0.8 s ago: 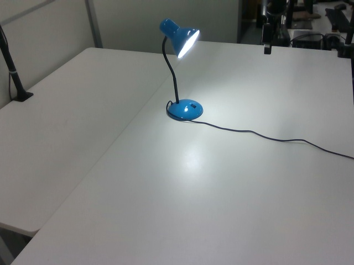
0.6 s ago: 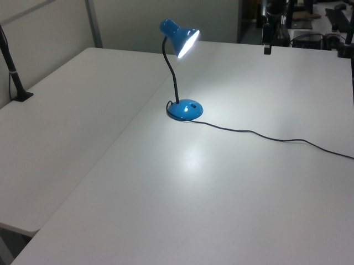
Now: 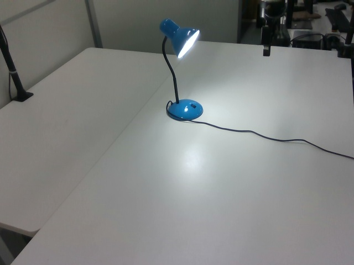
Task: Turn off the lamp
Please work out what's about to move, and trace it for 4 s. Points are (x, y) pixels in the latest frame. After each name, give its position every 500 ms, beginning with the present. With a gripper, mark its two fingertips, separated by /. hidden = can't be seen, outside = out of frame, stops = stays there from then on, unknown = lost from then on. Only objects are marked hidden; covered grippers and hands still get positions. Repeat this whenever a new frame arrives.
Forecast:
gripper: (273, 46)/(267, 56) (252, 53)/(249, 56) (221, 77)/(221, 77) (204, 96)/(204, 96) (197, 102)/(197, 102) (192, 104)/(192, 104) (191, 106)/(191, 106) (192, 109)/(192, 109) (208, 114)/(208, 115)

